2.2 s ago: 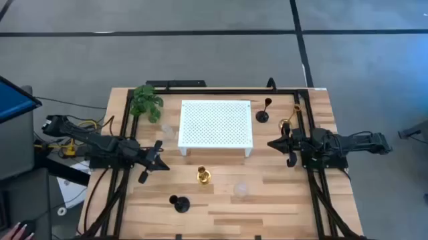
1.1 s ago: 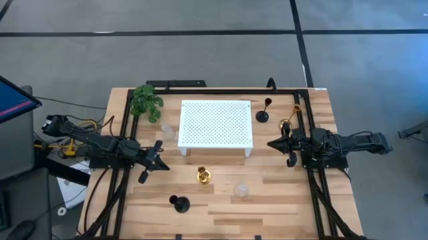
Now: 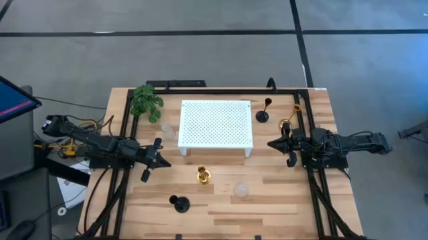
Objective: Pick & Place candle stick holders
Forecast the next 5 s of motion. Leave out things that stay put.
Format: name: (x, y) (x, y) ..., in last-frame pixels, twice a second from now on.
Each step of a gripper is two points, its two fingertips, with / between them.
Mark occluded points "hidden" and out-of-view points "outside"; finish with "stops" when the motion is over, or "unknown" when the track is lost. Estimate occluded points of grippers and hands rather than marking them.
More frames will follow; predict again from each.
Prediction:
robot's left gripper: (171, 165)/(171, 166) (171, 165)/(171, 166) (172, 165)/(172, 165) (172, 165)/(172, 165) (172, 165)/(172, 165) (173, 164)/(173, 164) (175, 151)/(175, 152) (173, 142)/(173, 142) (172, 124)/(172, 124) (167, 119)/(167, 119) (162, 123)/(162, 123)

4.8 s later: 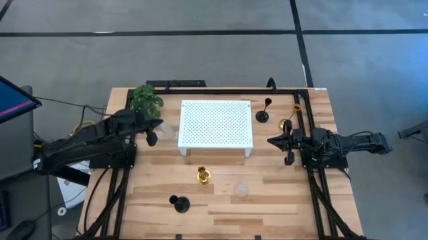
robot's left gripper: (163, 120)/(163, 120) (161, 122)/(161, 122) (164, 128)/(164, 128) (165, 135)/(165, 135) (166, 142)/(166, 142) (165, 145)/(165, 145) (163, 149)/(164, 149) (162, 139)/(165, 142) (159, 131)/(169, 137) (157, 127)/(170, 134) (158, 124)/(171, 128)

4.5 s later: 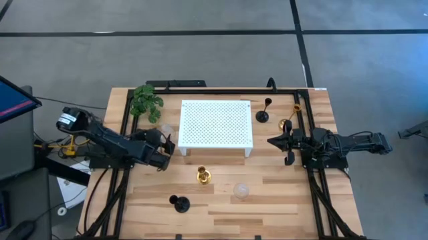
clear glass candlestick holder: (168, 131) hidden hidden hidden hidden hidden hidden (156, 125) (155, 118) (162, 111) (175, 108)
robot's left gripper: (157, 127)/(170, 134) (158, 124)/(171, 128) (157, 121)/(170, 124) (161, 121)/(166, 122) (162, 124)/(167, 125) (156, 126)/(161, 128) (156, 124)/(160, 126) (156, 124)/(161, 126) (160, 113)/(164, 116) (169, 103)/(174, 108) (188, 97)/(192, 102)

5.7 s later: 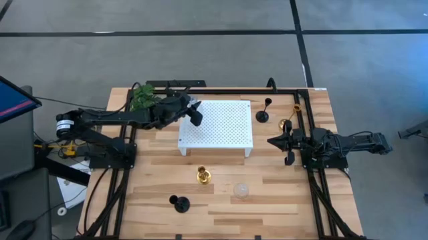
robot's left gripper: (196, 97)/(200, 101) (196, 99)/(200, 102) (194, 98)/(201, 104) (198, 95)/(206, 105) (185, 87)/(193, 98) (174, 102)/(177, 108) (177, 139)/(177, 140) (171, 148)/(171, 148) (166, 164)/(166, 164) (161, 179)/(160, 179) (164, 182)/(164, 182)

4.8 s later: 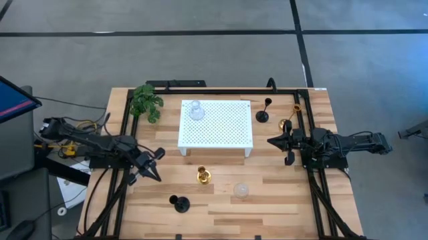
black candlestick holder: (179, 203) (179, 203) (179, 203) (179, 203) (179, 203) (179, 203) (179, 203) (179, 203) (183, 197) (183, 187) (181, 183)
robot's left gripper: (161, 181)/(161, 182) (167, 185)/(166, 186) (170, 185)/(168, 187) (174, 180)/(169, 186) (179, 186)/(173, 194) (185, 198)/(178, 205) (184, 205)/(177, 212) (182, 207)/(180, 208) (189, 197)/(189, 197) (187, 187)/(187, 188) (186, 183)/(185, 184)

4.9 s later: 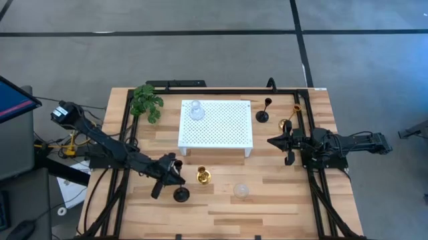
black candlestick holder: (180, 183) (183, 183) (191, 170) (201, 151) (218, 138) (222, 120) (226, 102) (221, 98) stops
robot's left gripper: (185, 183)/(185, 183) (189, 182)/(189, 182) (197, 169)/(197, 169) (204, 145)/(204, 146) (222, 137)/(222, 138) (234, 119)/(234, 120) (232, 97)/(232, 98) (224, 94)/(224, 94) (222, 93)/(223, 93) (223, 95)/(223, 96) (223, 97)/(223, 98)

